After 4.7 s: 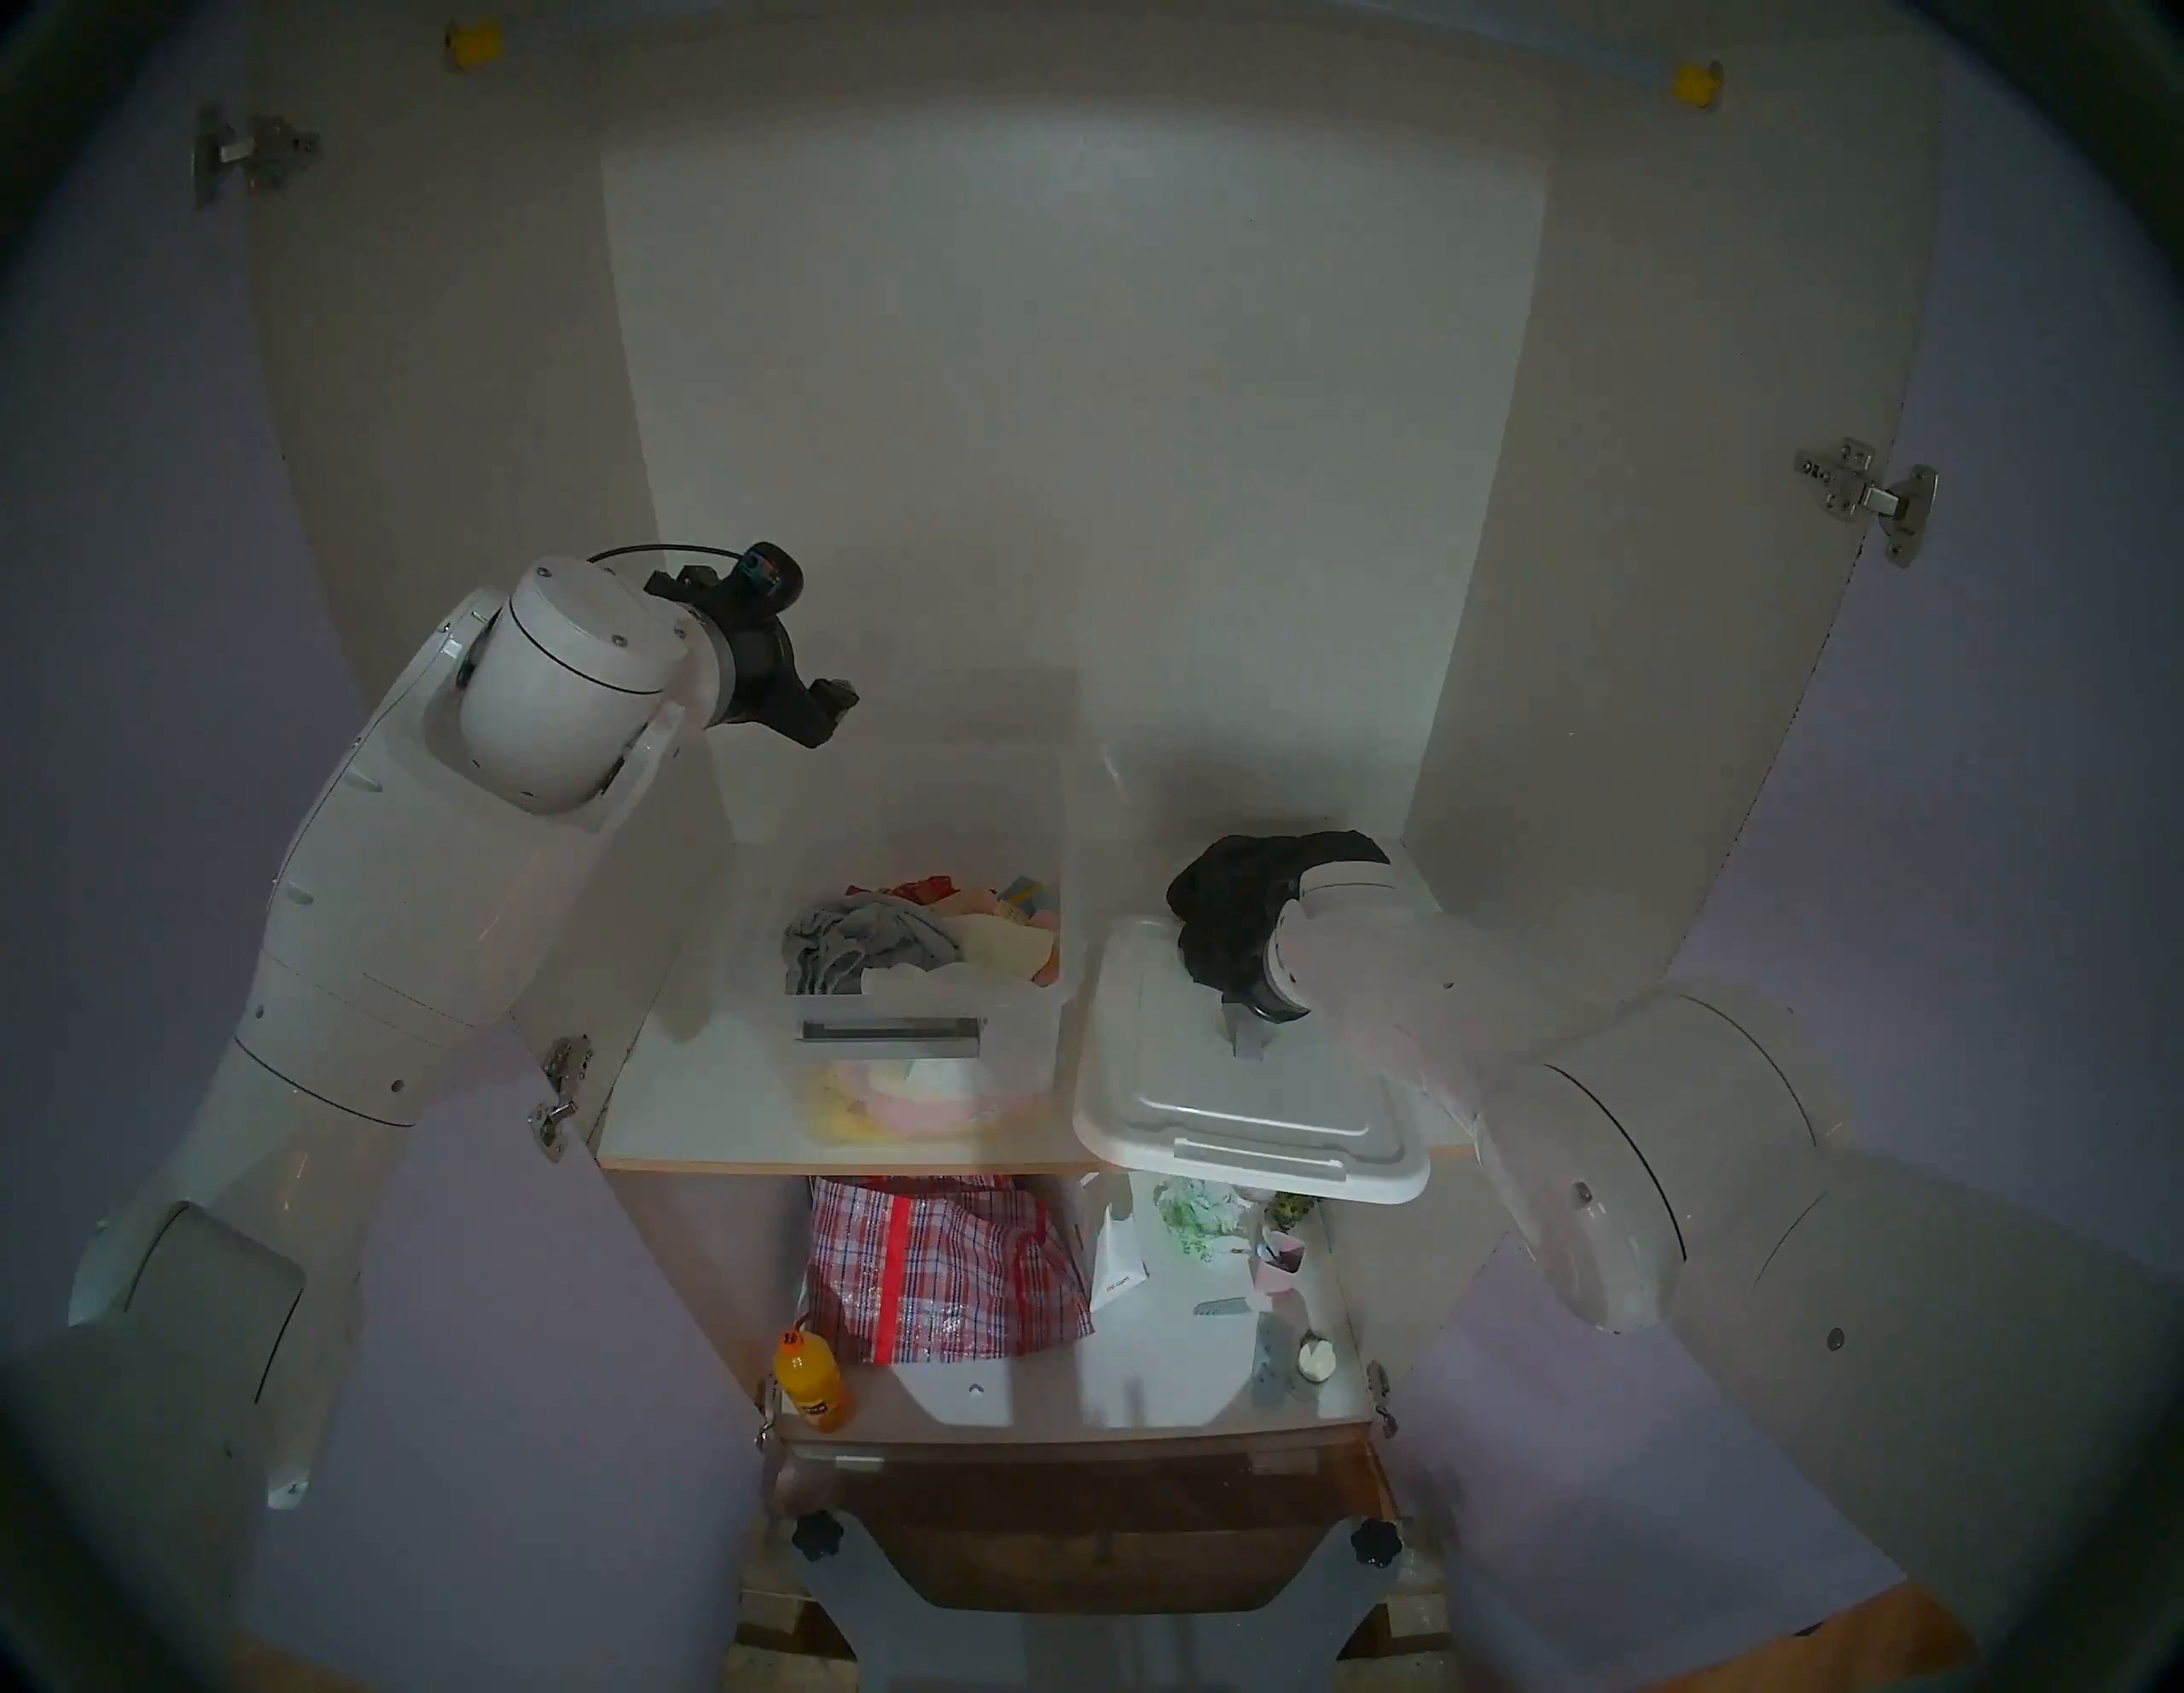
translucent bin lid with grey handle: (1249, 1055) (1249, 989) (1246, 924) (1241, 925) (1238, 1019) (1235, 1113) (1235, 1113) (1236, 1113) (1238, 1113) (1241, 1095) (1244, 1074)
robot's right gripper: (1245, 1017)/(1215, 1014) (1238, 971)/(1209, 965) (1225, 927)/(1196, 919) (1214, 875)/(1190, 867) (1209, 817)/(1192, 812) (1240, 899)/(1162, 895) (1270, 976)/(1194, 990) (1256, 1063)/(1183, 1079) (1238, 1084)/(1166, 1099) (1215, 1091)/(1194, 1096) (1214, 1069)/(1205, 1070)

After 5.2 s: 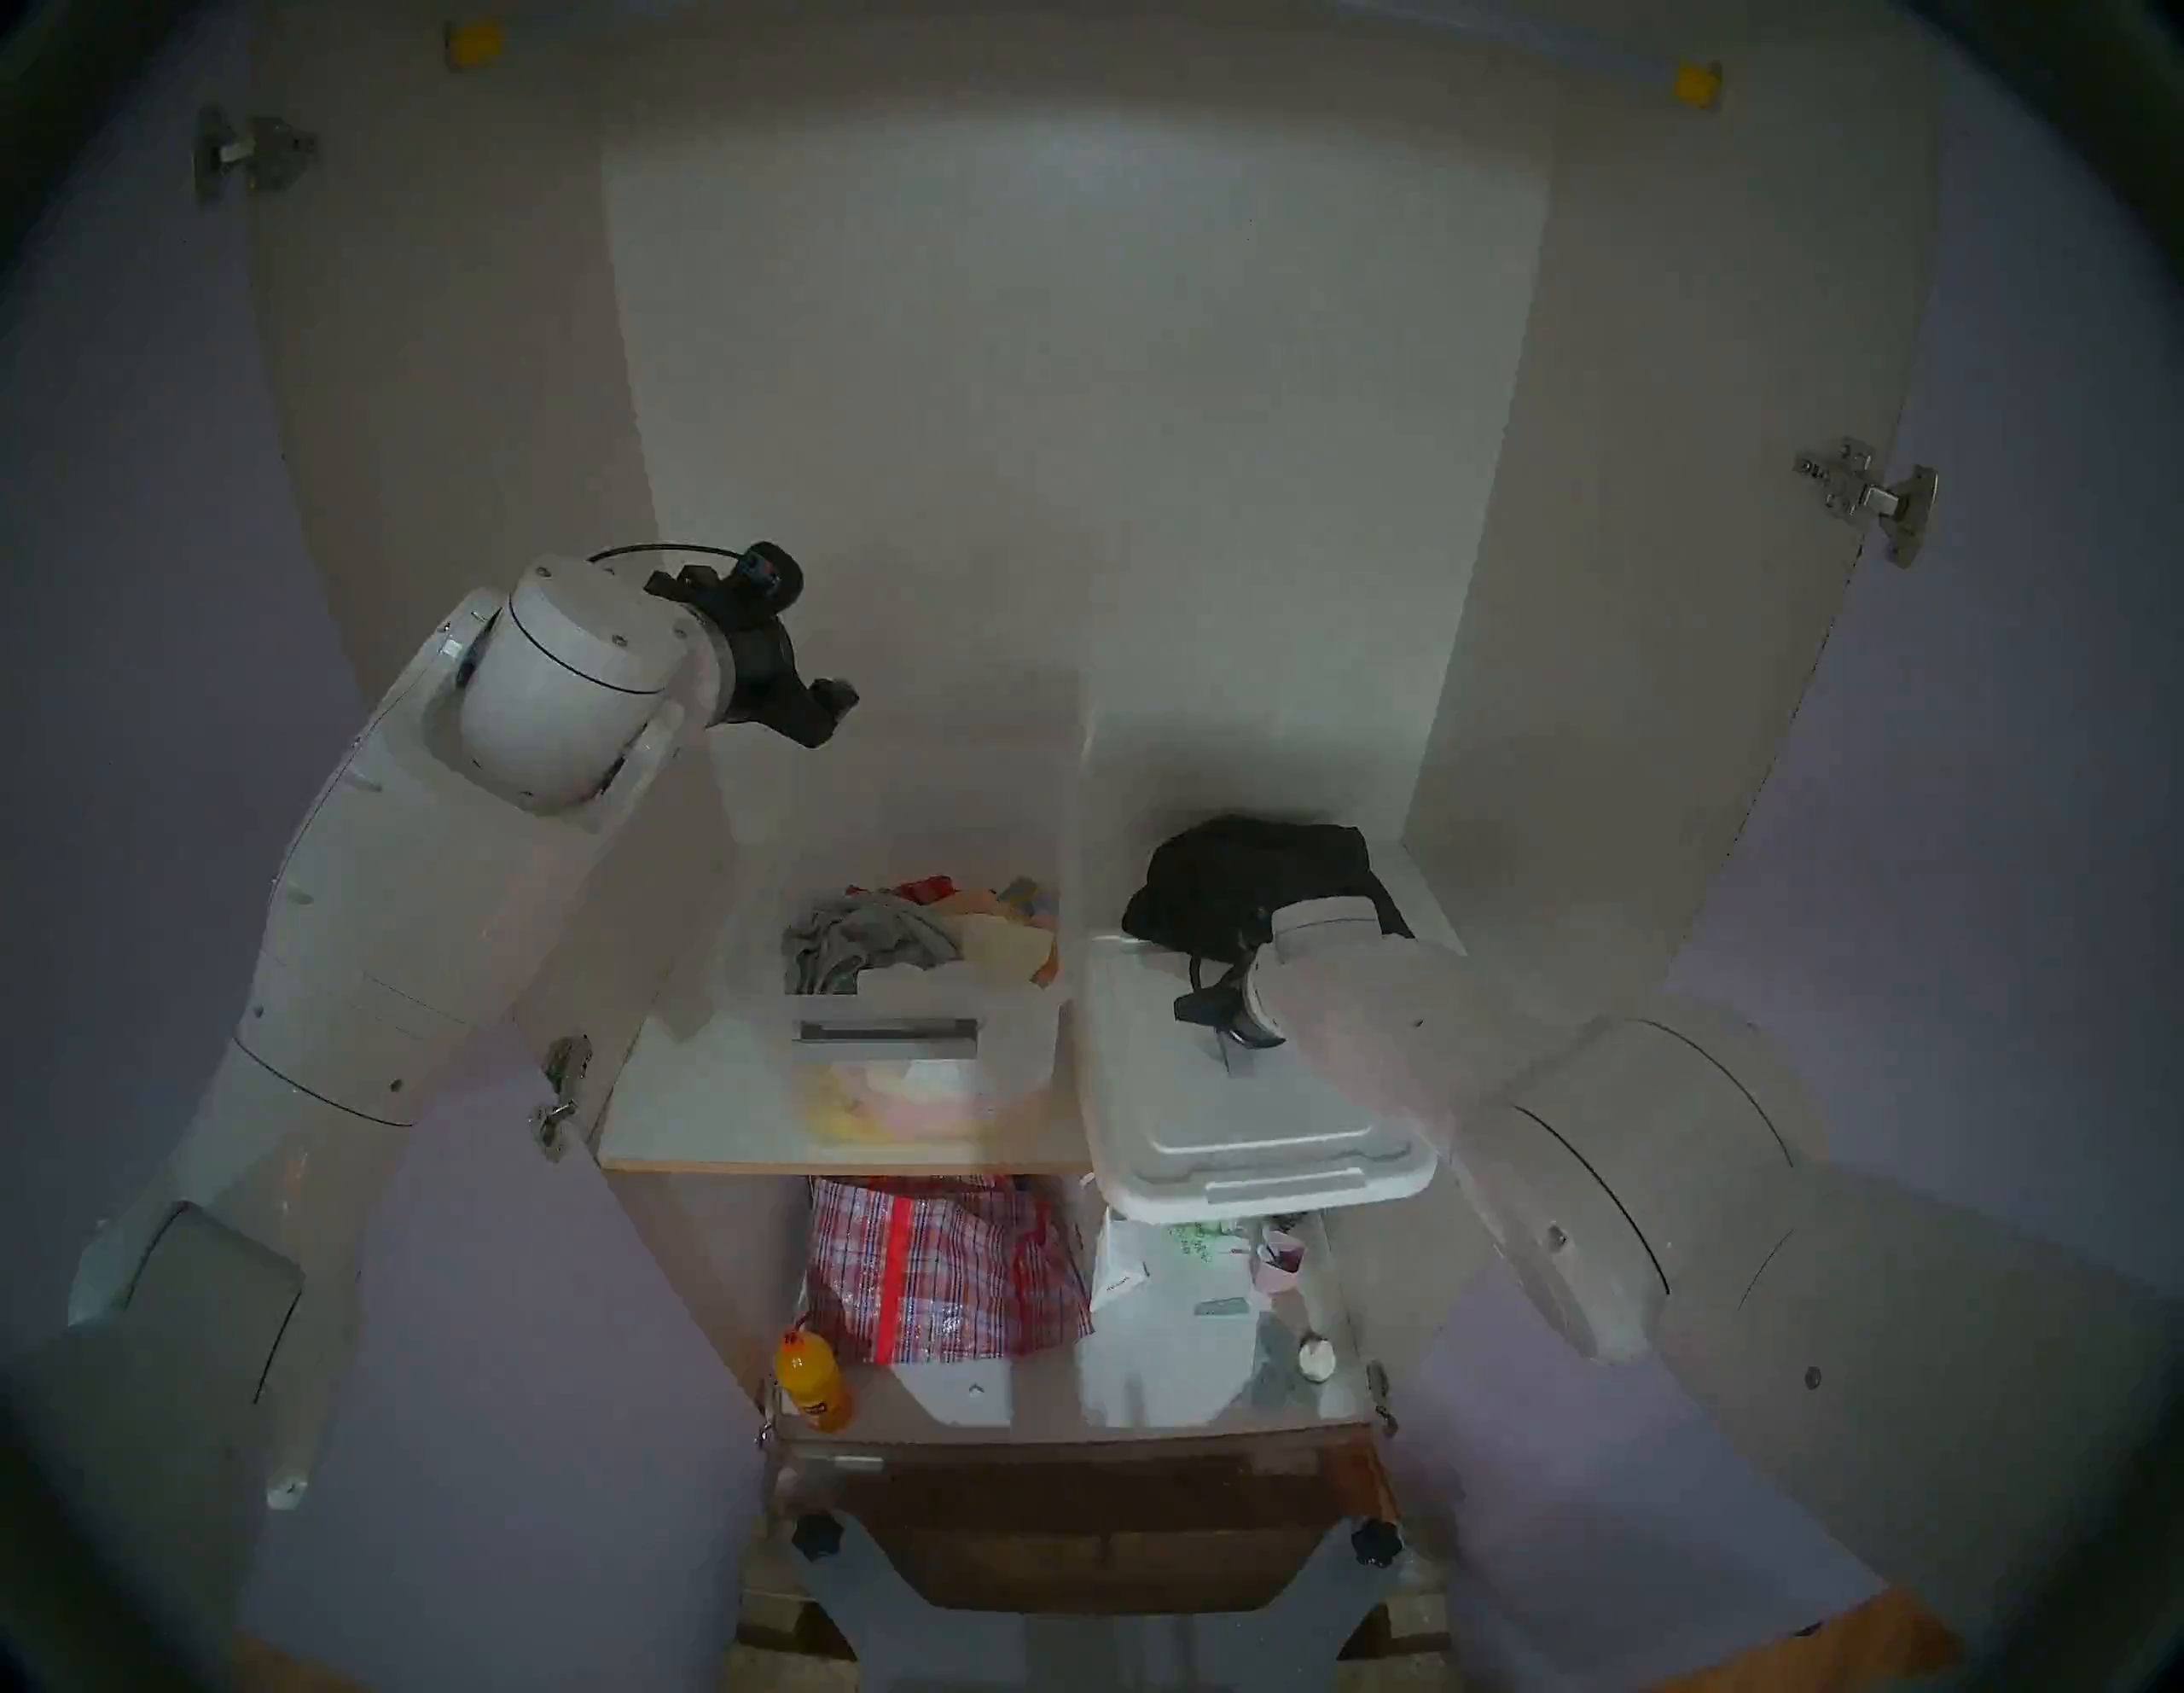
translucent bin lid with grey handle: (1246, 1065) (1236, 996) (1234, 953) (1232, 902) (1228, 848) (1224, 805) (1217, 773) (1211, 744) (1218, 693) (1154, 650) (1116, 625)
robot's right gripper: (1215, 1038)/(1206, 1039) (1219, 972)/(1209, 971) (1215, 932)/(1206, 929) (1210, 881)/(1201, 878) (1204, 812)/(1196, 809) (1199, 762)/(1192, 759) (1181, 728)/(1177, 726) (1169, 693)/(1166, 692) (1171, 639)/(1168, 637) (1167, 547)/(1164, 545) (1029, 595)/(1026, 593)

